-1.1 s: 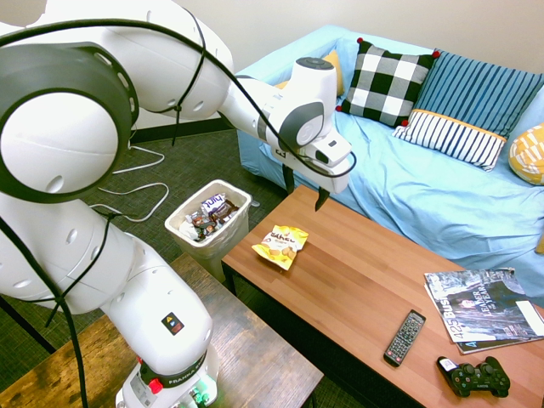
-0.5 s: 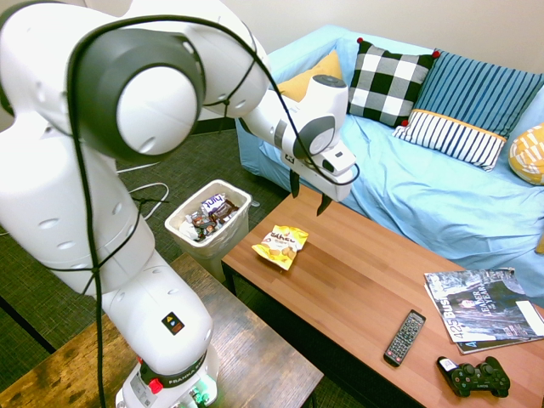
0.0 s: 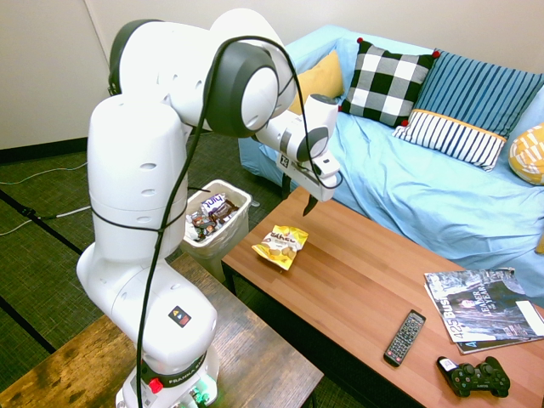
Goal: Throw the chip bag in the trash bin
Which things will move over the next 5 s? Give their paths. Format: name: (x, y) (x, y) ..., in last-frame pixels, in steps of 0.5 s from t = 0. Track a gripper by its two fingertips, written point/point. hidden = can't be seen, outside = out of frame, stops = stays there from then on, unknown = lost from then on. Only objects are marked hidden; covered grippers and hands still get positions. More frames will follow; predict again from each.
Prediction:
yellow chip bag: (281, 247) (281, 247) (281, 247) (281, 247) (280, 247) (284, 248) (285, 238) (275, 209) (264, 179) (229, 178) (217, 188)
gripper: (305, 212)/(288, 197) (307, 231)/(293, 216) (306, 241)/(293, 226) (300, 242)/(286, 228) (298, 242)/(287, 230) (298, 240)/(290, 231) (296, 235)/(295, 235) (304, 203)/(304, 203) (266, 159)/(266, 159) (229, 158)/(229, 158) (215, 171)/(215, 171)

